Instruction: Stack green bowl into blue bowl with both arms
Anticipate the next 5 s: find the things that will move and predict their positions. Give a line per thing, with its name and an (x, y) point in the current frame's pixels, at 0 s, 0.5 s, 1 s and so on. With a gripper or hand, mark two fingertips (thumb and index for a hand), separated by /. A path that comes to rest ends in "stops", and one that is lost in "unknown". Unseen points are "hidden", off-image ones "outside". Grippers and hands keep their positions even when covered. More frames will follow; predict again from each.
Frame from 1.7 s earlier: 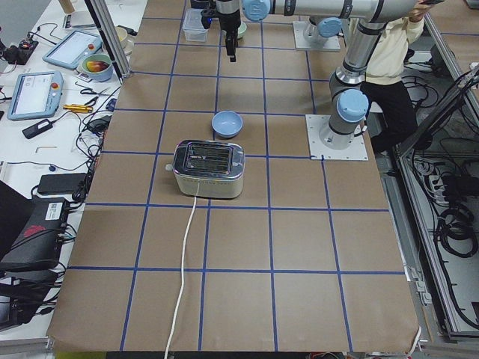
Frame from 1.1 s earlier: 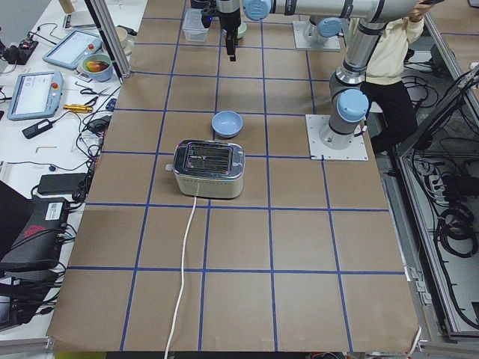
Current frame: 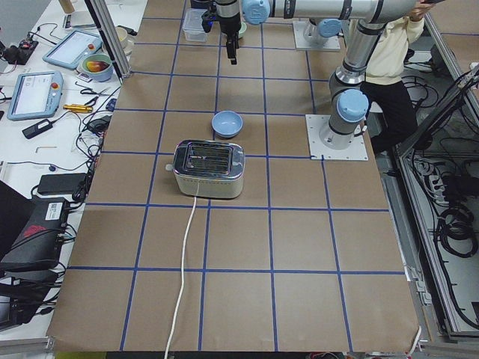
blue bowl: (227, 123) (227, 123) (227, 123) (227, 123) (227, 123) (227, 123) (227, 123) (227, 123) (225, 119) (216, 98) (216, 79)
robot's left gripper: (234, 65)/(237, 50) (235, 65)/(237, 50) (235, 66)/(236, 51) (230, 84)/(231, 69) (229, 113)/(228, 98) (228, 127)/(225, 112) (229, 135)/(226, 120) (232, 140)/(230, 128) (229, 135)/(229, 134) (218, 116)/(218, 116) (218, 84)/(218, 83)

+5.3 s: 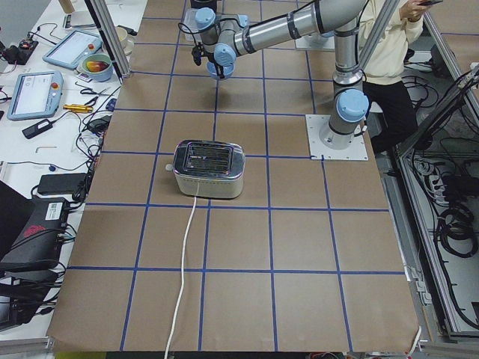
green bowl: (234, 29) (234, 29) hidden hidden hidden hidden hidden hidden hidden (228, 13) hidden
hand on the left: (419, 2)/(430, 7) (420, 2)/(430, 6) (420, 2)/(430, 6) (419, 3)/(429, 7) (419, 3)/(429, 7) (419, 4)/(429, 8) (419, 4)/(429, 8) (419, 6)/(428, 11) (419, 9)/(427, 15) (420, 12)/(426, 20) (416, 19)/(423, 28)
hand on the right: outside outside outside outside (427, 2)/(433, 5) (427, 2)/(433, 5) (427, 2)/(433, 5) (426, 3)/(433, 8) (425, 7)/(432, 12) (423, 10)/(432, 16) (421, 17)/(428, 25)
robot's left gripper: (223, 78)/(223, 77) (228, 79)/(228, 79) (226, 81)/(226, 77) (217, 82)/(217, 69) (207, 85)/(209, 70) (206, 88)/(208, 74) stops
robot's right gripper: outside outside outside outside (229, 5)/outside (223, 26)/(225, 14) (226, 35)/(229, 23) (229, 38)/(233, 26) (231, 33)/(232, 29) (226, 20)/(226, 20) (213, 19)/(213, 19)

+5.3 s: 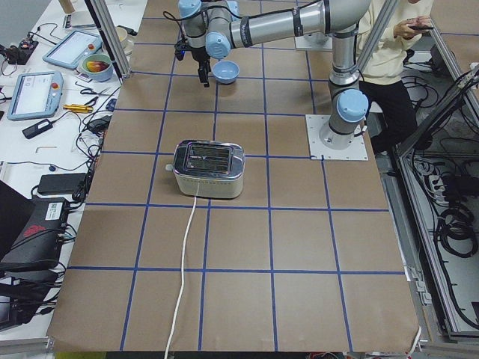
hand on the left: (413, 22)/(421, 32) (416, 42)/(425, 52) (420, 62)/(429, 71) (421, 72)/(431, 82) outside outside outside outside outside outside outside
hand on the right: (420, 21)/(426, 30) (423, 41)/(430, 49) (426, 61)/(435, 69) (428, 72)/(437, 79) outside outside outside outside outside outside outside
robot's left gripper: (208, 87)/(209, 73) (203, 88)/(205, 74) (202, 91)/(204, 77) (203, 91)/(204, 77) (203, 91)/(204, 77) (204, 87)/(205, 73) (216, 72)/(217, 60) (227, 58)/(229, 46) (228, 60)/(233, 46) stops
robot's right gripper: (211, 31)/(211, 31) (214, 51)/(214, 50) (220, 64)/(220, 63) (223, 71)/(223, 70) (222, 73)/(225, 65) (222, 51)/(226, 38) (224, 16)/(225, 4) (227, 0)/outside outside outside outside

